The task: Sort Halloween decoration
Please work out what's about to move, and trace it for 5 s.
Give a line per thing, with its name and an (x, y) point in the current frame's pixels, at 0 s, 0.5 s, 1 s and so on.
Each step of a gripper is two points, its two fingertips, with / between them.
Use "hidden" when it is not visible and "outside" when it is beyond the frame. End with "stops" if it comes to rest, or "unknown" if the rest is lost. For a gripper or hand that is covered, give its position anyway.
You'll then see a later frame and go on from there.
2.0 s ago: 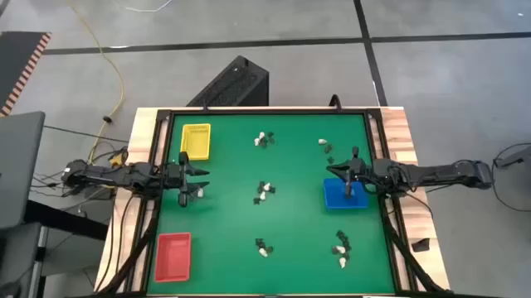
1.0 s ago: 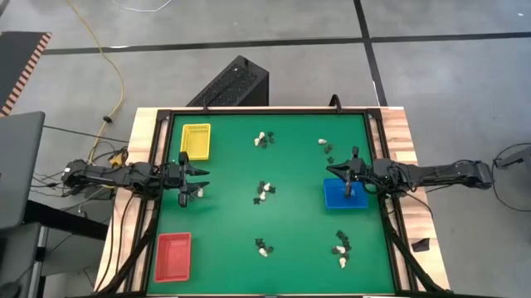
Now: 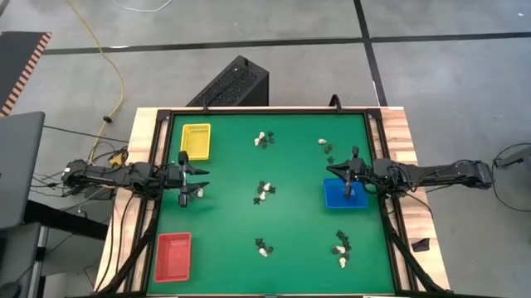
white miniature skull: (322, 142) (322, 142) (322, 142) hidden hidden hidden hidden (251, 147) (210, 144) (202, 141) hidden
robot's left gripper: (209, 174)/(210, 183) (202, 164)/(202, 173) (216, 154)/(218, 162) (227, 146)/(229, 154) (229, 148)/(231, 157) (229, 148)/(231, 156) (229, 148)/(231, 156) (214, 131)/(219, 137) (199, 128)/(204, 134) (199, 130)/(205, 136) (200, 132)/(205, 139)
robot's right gripper: (325, 170)/(325, 168) (325, 165)/(325, 163) (321, 144)/(322, 143) (320, 144)/(325, 135) (322, 146)/(326, 137) (320, 147)/(323, 139) (309, 146)/(310, 143) (246, 154)/(247, 150) (204, 145)/(205, 140) (200, 142)/(202, 136) (232, 141)/(234, 132)

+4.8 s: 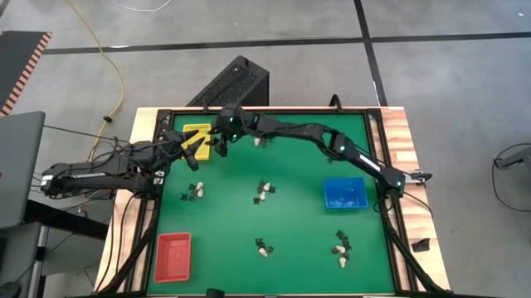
robot's left gripper: (200, 131)/(205, 137) (219, 145)/(222, 153) (255, 153)/(256, 161) (267, 135)/(269, 142) (267, 142)/(268, 148) (265, 142)/(266, 148) (265, 142)/(266, 148) (266, 143)/(266, 146) (267, 145)/(268, 148) (269, 144)/(269, 146) (252, 179)/(251, 181)
robot's right gripper: (207, 142)/(210, 132) (275, 147)/(277, 137) (305, 169)/(306, 159) (308, 172)/(309, 162) stops

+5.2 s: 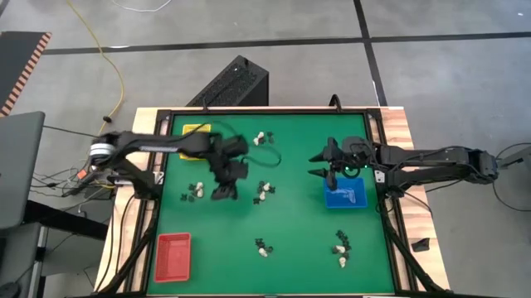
robot's left gripper: (237, 199)/(236, 201) (188, 238)/(188, 240) (168, 247)/(168, 249) (171, 240)/(170, 246) (207, 226)/(203, 235) (224, 185)/(225, 194) (221, 171)/(223, 180) stops
robot's right gripper: (307, 171)/(309, 160) (300, 175)/(300, 164) (283, 189)/(284, 179) (274, 196)/(275, 186) (275, 187)/(278, 178) (284, 171)/(288, 162) (265, 185)/(266, 175) (269, 193)/(271, 182) (270, 195)/(273, 184) (273, 193)/(275, 187) (293, 188)/(295, 181)

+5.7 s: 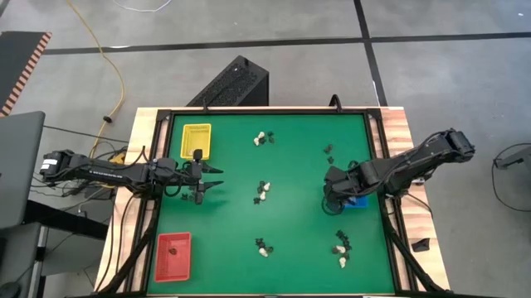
robot's left gripper: (224, 173)/(224, 181) (224, 173)/(224, 181) (217, 164)/(219, 171) (199, 177)/(204, 183) (199, 180)/(204, 186) (201, 183)/(204, 188) (212, 176)/(213, 180) (203, 138)/(206, 141) (197, 138)/(201, 141) (202, 137)/(209, 143) (231, 154)/(232, 164)
robot's right gripper: (335, 192)/(339, 185) (339, 191)/(346, 182) (320, 188)/(325, 177) (298, 184)/(301, 171) (298, 185)/(300, 173) (297, 185)/(300, 173) (297, 186)/(300, 173) (289, 183)/(291, 171) (287, 182)/(290, 170) (285, 183)/(287, 171) (269, 193)/(269, 181)

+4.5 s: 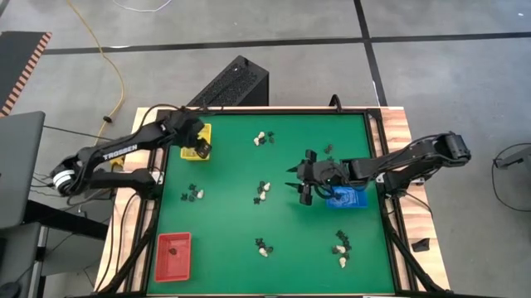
black miniature bat: (262, 184) (262, 184) (262, 184) (262, 184) hidden hidden hidden hidden (206, 227) (186, 248) (182, 241)
white miniature skull: (267, 187) (267, 187) hidden hidden (279, 190) (279, 190) (279, 190) (279, 190) hidden (279, 190) (279, 190)
robot's left gripper: (202, 137)/(209, 143) (231, 154)/(232, 164) (225, 154)/(227, 165) (222, 155)/(224, 166) (222, 157)/(223, 167) (219, 163)/(219, 174) (216, 161)/(217, 171) stops
robot's right gripper: (285, 183)/(287, 171) (269, 193)/(269, 181) (260, 185)/(262, 175) (259, 185)/(262, 175) (262, 186)/(265, 176) (261, 186)/(264, 176) (259, 184)/(260, 181) (232, 193)/(233, 189) (210, 233)/(209, 228) (187, 250)/(186, 245) (187, 249)/(185, 240)

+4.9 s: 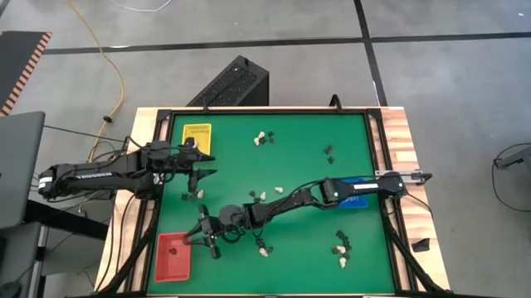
black miniature bat: (185, 240) (173, 244) stops
robot's left gripper: (216, 159)/(217, 170) (217, 159)/(218, 170) (224, 175)/(223, 186) (210, 176)/(213, 185) (192, 191)/(195, 201) (201, 191)/(203, 200) (201, 192)/(203, 199) (212, 180)/(213, 185) (204, 138)/(206, 142) (200, 134)/(205, 141) (218, 147)/(222, 156)
robot's right gripper: (186, 245)/(185, 237) (199, 248)/(196, 236) (272, 213)/(270, 203) (290, 181)/(291, 173) (296, 171)/(297, 164) stops

